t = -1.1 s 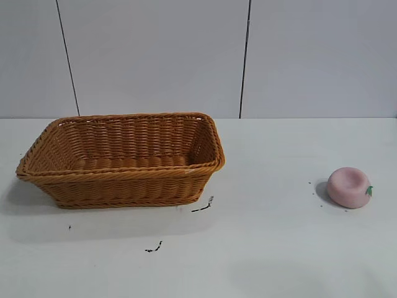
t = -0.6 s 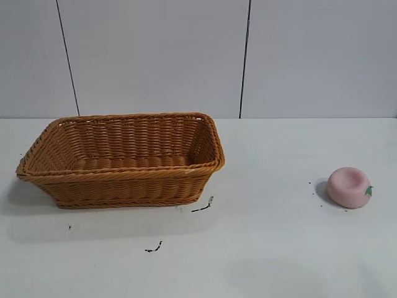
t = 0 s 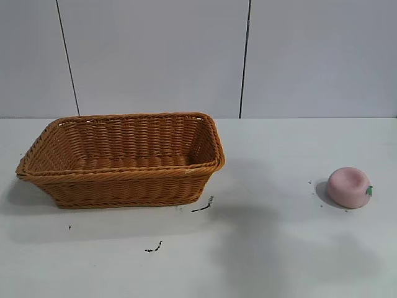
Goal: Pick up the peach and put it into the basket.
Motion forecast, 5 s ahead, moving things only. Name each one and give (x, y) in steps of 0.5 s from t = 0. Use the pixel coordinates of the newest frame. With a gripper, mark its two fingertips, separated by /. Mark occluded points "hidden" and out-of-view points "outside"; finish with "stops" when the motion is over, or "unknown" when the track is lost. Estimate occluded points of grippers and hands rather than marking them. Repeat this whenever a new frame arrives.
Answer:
pink peach: (349, 188) (349, 188) (349, 188) (349, 188) (349, 188) (350, 188) (349, 158) (346, 85) (237, 49) (153, 129) (150, 143)
black gripper: outside (377, 125)/(396, 125) (344, 167)/(396, 166) (333, 186)/(388, 186) (329, 187)/(383, 184) (327, 186)/(374, 184) (333, 164)/(370, 158) (336, 90)/(368, 78) (229, 53)/(255, 41) (149, 133)/(170, 122) (128, 143)/(167, 133)

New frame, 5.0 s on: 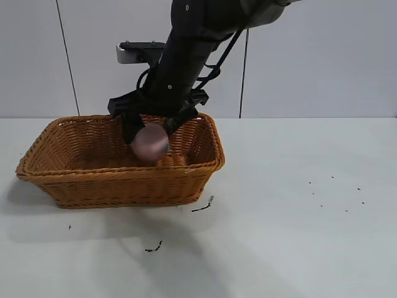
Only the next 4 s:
pink peach: (150, 143) (141, 160) stops
black gripper: (128, 143)/(167, 133) (135, 89)/(187, 83) (222, 66)/(272, 64) (301, 58)/(354, 60) (338, 45)/(396, 45) outside outside outside outside

